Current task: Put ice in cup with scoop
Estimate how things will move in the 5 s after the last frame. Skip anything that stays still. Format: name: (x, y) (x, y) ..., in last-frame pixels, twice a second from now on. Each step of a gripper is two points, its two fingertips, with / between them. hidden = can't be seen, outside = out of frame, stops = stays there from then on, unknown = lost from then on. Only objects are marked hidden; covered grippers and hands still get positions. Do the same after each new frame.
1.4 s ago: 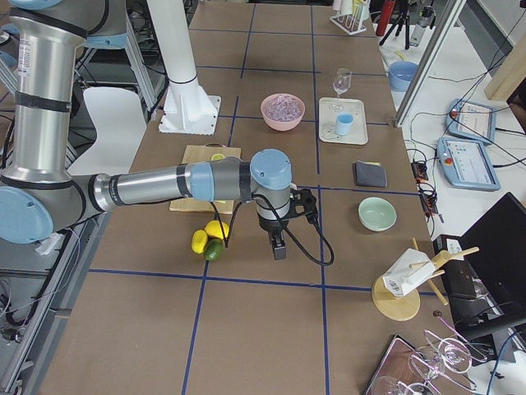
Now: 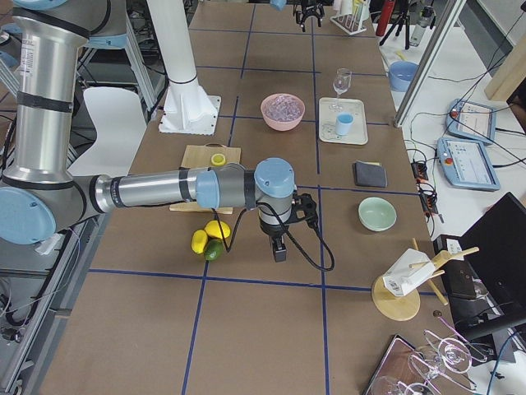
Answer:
metal scoop: hidden hidden (275, 188) (275, 188) (275, 188) (275, 188) (275, 188) (275, 188) (277, 171) (279, 155) (280, 137)
robot's left gripper: (317, 32)/(303, 36) (301, 66)/(285, 66) (283, 97)/(266, 98) (281, 104)/(263, 104) stops
robot's right gripper: (271, 229)/(278, 256) (273, 218)/(280, 244) (276, 198)/(283, 222) (280, 182)/(283, 204) (268, 173)/(267, 192) (257, 171)/(255, 189) (250, 177)/(248, 193) (247, 184)/(246, 190) (246, 176)/(245, 180) (250, 159)/(251, 163) (253, 146)/(255, 149)

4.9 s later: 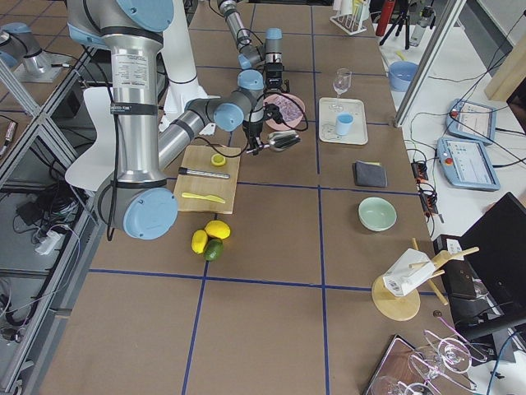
metal scoop: (280, 142) (276, 125) (271, 116) (267, 109) (269, 108) (273, 108) (276, 108) (280, 109) (281, 107) (285, 105) (295, 100)
robot's right gripper: (253, 150)/(255, 153) (252, 130)/(255, 132) (249, 117)/(253, 118) (251, 109)/(255, 110) (254, 107)/(258, 108) (255, 108)/(259, 109) (257, 112)/(261, 113) (261, 123)/(265, 125) (261, 123)/(264, 124) (261, 124)/(265, 125) (270, 116)/(273, 118)

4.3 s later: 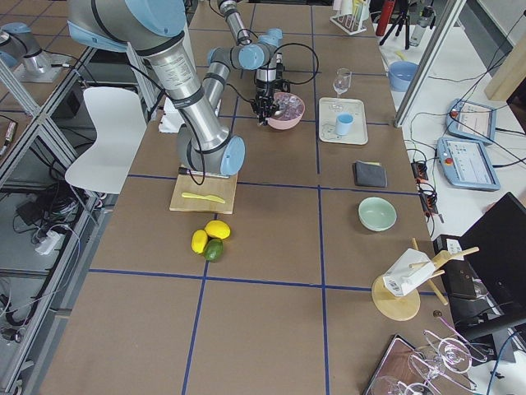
metal scoop: (282, 106) (292, 102) (305, 100) (324, 103) (335, 105) (333, 105) (331, 105) (330, 107) (331, 114) (330, 121) (302, 146)
robot's right gripper: (261, 125)/(265, 126) (267, 119)/(270, 121) (284, 112)/(287, 115) (308, 113)/(311, 115) (315, 110)/(319, 112) (314, 107)/(319, 109) (314, 106)/(318, 108) (314, 105)/(319, 107) (315, 105)/(319, 108) (305, 123)/(308, 126) (269, 148)/(271, 152)

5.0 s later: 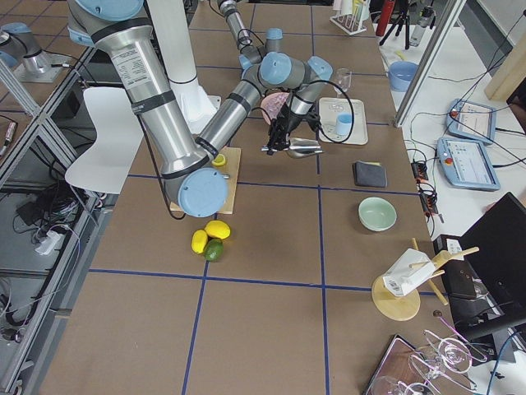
metal scoop: (300, 148) (287, 168) (275, 187) stops
robot's left gripper: (283, 103)/(266, 103) (283, 103)/(266, 103) (283, 103)/(266, 103) (283, 103)/(266, 103) (286, 101)/(268, 102) (304, 85)/(287, 88) (329, 54)/(314, 60) (337, 12)/(327, 20) outside outside outside
robot's right gripper: (268, 150)/(269, 154) (254, 179)/(255, 183) (243, 187)/(242, 191) (243, 185)/(243, 189) (251, 172)/(251, 188) (275, 168)/(276, 187) (292, 188)/(297, 209) (293, 223)/(301, 248) (276, 245)/(280, 273) (267, 253)/(269, 282) (269, 252)/(271, 282)

